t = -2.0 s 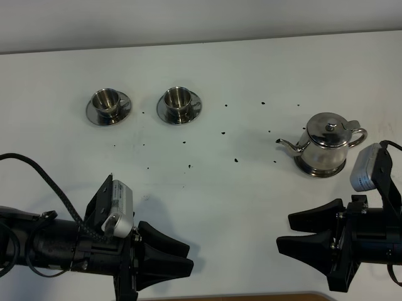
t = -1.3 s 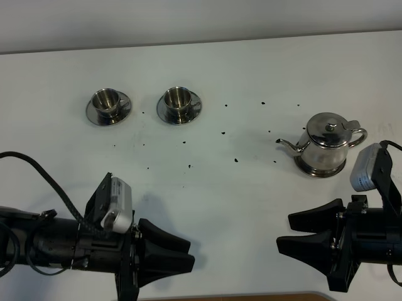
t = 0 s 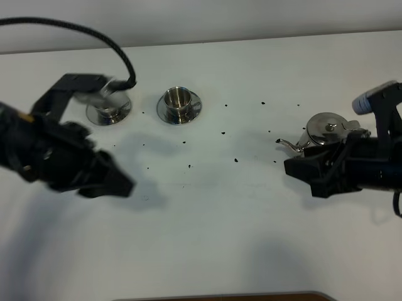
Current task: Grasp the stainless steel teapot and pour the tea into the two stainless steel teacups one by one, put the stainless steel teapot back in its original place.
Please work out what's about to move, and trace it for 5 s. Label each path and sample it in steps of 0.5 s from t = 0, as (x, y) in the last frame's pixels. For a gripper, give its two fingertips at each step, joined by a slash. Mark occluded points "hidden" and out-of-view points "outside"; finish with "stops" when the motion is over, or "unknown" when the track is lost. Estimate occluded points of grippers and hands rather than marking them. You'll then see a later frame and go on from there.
left gripper: (130, 182)/(132, 190) (39, 238)/(45, 251) (12, 248)/(10, 290) outside outside outside outside outside outside outside outside
right gripper: (285, 167)/(304, 154) (296, 148)/(312, 138) (298, 144)/(312, 133) (302, 137)/(321, 122) (302, 136)/(322, 118) (287, 106)/(305, 86) (305, 100)/(322, 88) (333, 103)/(349, 100) (360, 114)/(377, 117) (378, 139)/(399, 145) (371, 132)/(399, 142)

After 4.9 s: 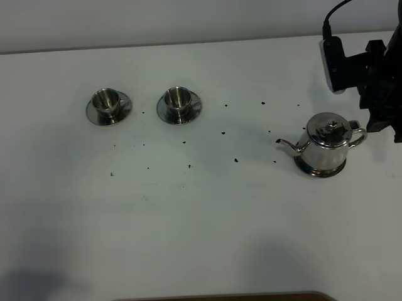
stainless steel teapot: (325, 142) (325, 142) (325, 142) (323, 143) (319, 145) (309, 146) (309, 146) (310, 146) (307, 144) stops
large steel saucer: (320, 156) (320, 156) (320, 156) (319, 158) (316, 159) (305, 161) (305, 161) (305, 161) (303, 159) stops
right gripper: (372, 131)/(400, 142) (366, 134)/(394, 145) (359, 142)/(385, 151) (358, 152)/(379, 156) (352, 162)/(369, 160) (332, 164)/(352, 152) (334, 162)/(353, 150) (338, 161)/(355, 150) (334, 159)/(352, 149) stops

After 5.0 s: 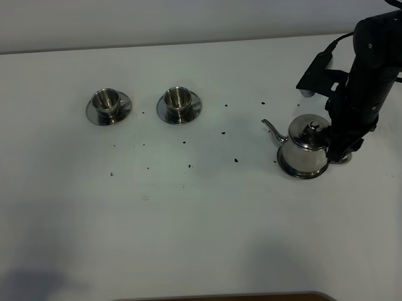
stainless steel teapot: (306, 144) (306, 144) (306, 141) (310, 142) (316, 142) (318, 135) (306, 111) (268, 89) (241, 93) (221, 93) (222, 84)
large steel saucer: (303, 158) (303, 158) (302, 156) (305, 157) (310, 158) stops
right gripper: (332, 161)/(352, 150) (332, 164)/(351, 153) (331, 165)/(348, 153) (335, 166)/(351, 154) (340, 163)/(356, 151) (343, 156)/(358, 144) (330, 140)/(345, 127) (294, 118)/(309, 105) (266, 119)/(275, 105) (246, 117)/(252, 103) (249, 110)/(253, 96)

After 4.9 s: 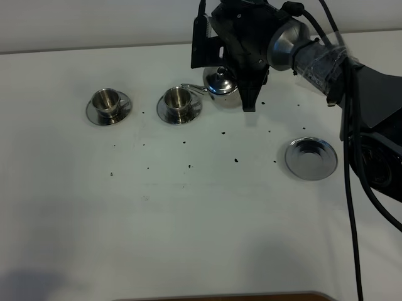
stainless steel teapot: (222, 85) (221, 80) (219, 83) (219, 78) (219, 72) (215, 67) (216, 64) (216, 62) (216, 61) (215, 60) (214, 66)
right gripper: (249, 111)/(253, 97) (249, 107)/(252, 93) (246, 113)/(250, 98) (247, 108)/(250, 93) (249, 102)/(250, 87) (246, 94)/(247, 79) (247, 90)/(247, 75) (248, 85)/(248, 71) (248, 83)/(247, 69) (247, 82)/(246, 68) (246, 91)/(246, 77)

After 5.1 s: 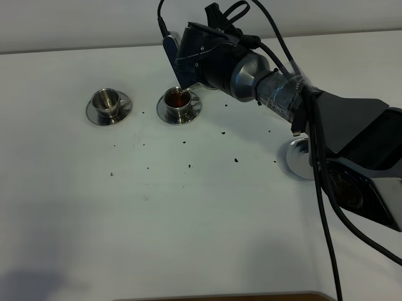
stainless steel teapot: (214, 68) (211, 69) (201, 68) (197, 77) (203, 98) (176, 82) (139, 68) (144, 73) (147, 68) stops
right gripper: (246, 94)/(246, 80) (238, 101)/(241, 86) (222, 103)/(230, 88) (210, 111)/(224, 97) (212, 128)/(230, 115) (193, 119)/(208, 105) (164, 107)/(174, 92) (177, 109)/(181, 93) (181, 105)/(183, 88) (182, 100)/(184, 83) (182, 95)/(183, 78)

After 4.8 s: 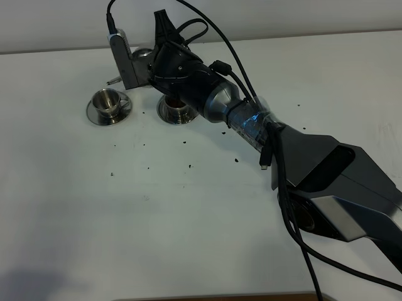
stainless steel teapot: (148, 66) (146, 64) (145, 62) (144, 60) (142, 59) (137, 58) (131, 54) (129, 51) (126, 48) (127, 44) (128, 41)
right gripper: (182, 98)/(183, 82) (182, 91)/(182, 75) (181, 84)/(181, 68) (181, 78)/(180, 63) (180, 74)/(178, 59) (175, 69)/(174, 55) (171, 61)/(169, 48) (168, 56)/(167, 43) (166, 51)/(165, 39) (168, 47)/(166, 34) (169, 44)/(167, 32)

